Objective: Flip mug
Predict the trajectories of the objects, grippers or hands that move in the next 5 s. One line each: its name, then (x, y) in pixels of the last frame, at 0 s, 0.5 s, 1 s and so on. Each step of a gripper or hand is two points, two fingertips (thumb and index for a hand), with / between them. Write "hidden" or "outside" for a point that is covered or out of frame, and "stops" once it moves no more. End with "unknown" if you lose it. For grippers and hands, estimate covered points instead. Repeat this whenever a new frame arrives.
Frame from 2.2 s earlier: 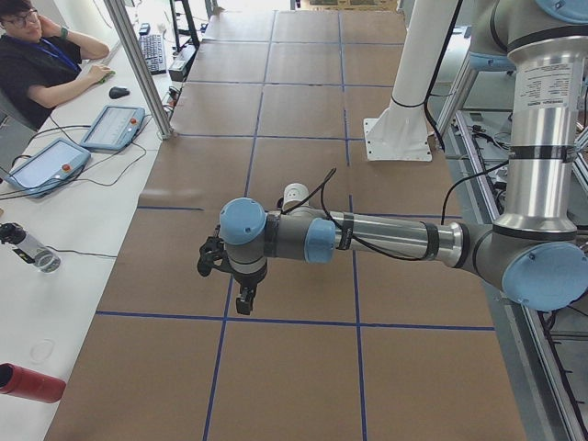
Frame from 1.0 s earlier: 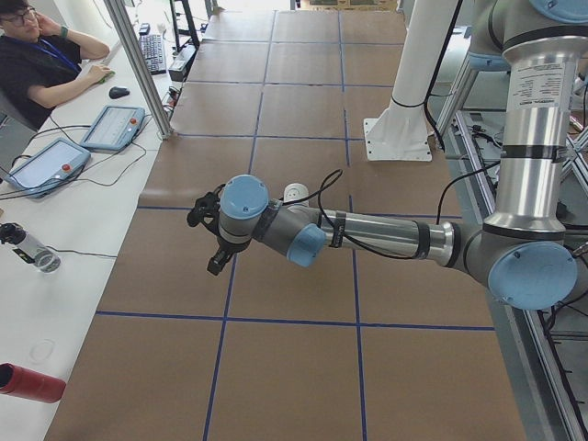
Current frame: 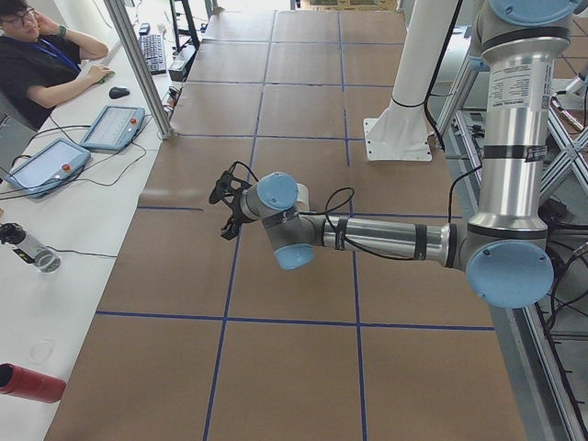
white mug with black handle: (295, 199) (295, 199) (295, 199) hidden hidden (295, 199) (295, 199) (295, 199) (295, 199) (295, 192) (295, 186)
human hand on the left: (38, 27)/(30, 12) (38, 27)/(30, 12) (38, 27)/(30, 12) (38, 27)/(30, 12) (37, 25)/(29, 11) (37, 24)/(29, 10) (37, 22)/(28, 9) (37, 21)/(28, 8) (37, 19)/(29, 7) (38, 14)/(30, 4) (39, 9)/(32, 2)
robot's left gripper: (223, 231)/(237, 206) (261, 215)/(265, 188) (279, 208)/(278, 182) (268, 185)/(269, 159) (270, 202)/(273, 176) (282, 214)/(284, 190) (294, 207)/(295, 187) (298, 204)/(300, 186) (298, 197)/(299, 181) (298, 188)/(298, 182) (298, 178)/(298, 177)

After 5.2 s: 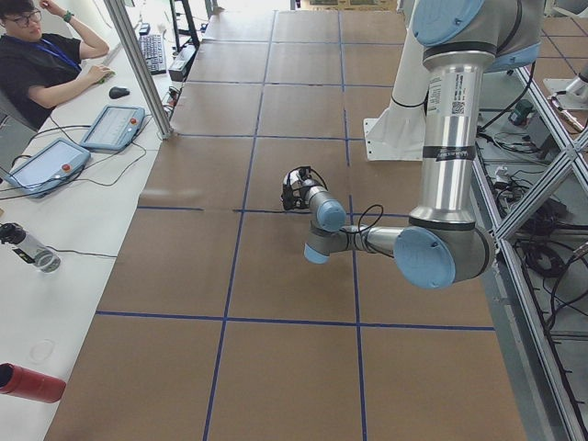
white mug with black handle: (295, 184) (291, 167) (287, 151) (290, 139) (293, 126) (296, 122) (299, 130) stops
human hand on the left: (40, 7)/(32, 1) (46, 5)/(39, 0) (52, 4)/(45, 0) (46, 11)/(39, 4) (41, 19)/(34, 9) (38, 24)/(30, 11) stops
robot's left gripper: (298, 176)/(298, 174) (292, 159)/(292, 158) (282, 137)/(282, 135) (276, 112)/(276, 111) (283, 107)/(283, 106) (295, 118)/(294, 117) (295, 124)/(295, 123) (296, 125)/(296, 124) (300, 122)/(295, 110) (292, 109)/(289, 92) (256, 133)/(262, 116)

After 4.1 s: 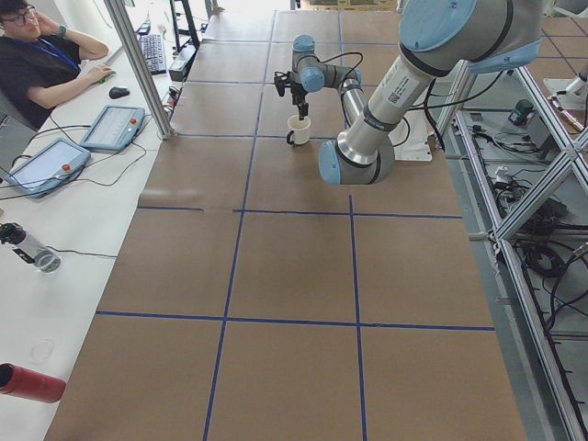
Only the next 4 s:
robot's left gripper: (301, 120)/(295, 106) (288, 110)/(286, 93) (250, 140)/(257, 122) (218, 210)/(233, 189) (245, 292)/(255, 264) (263, 304)/(270, 272) (265, 307)/(271, 275) (266, 316)/(271, 283) (267, 317)/(272, 284)

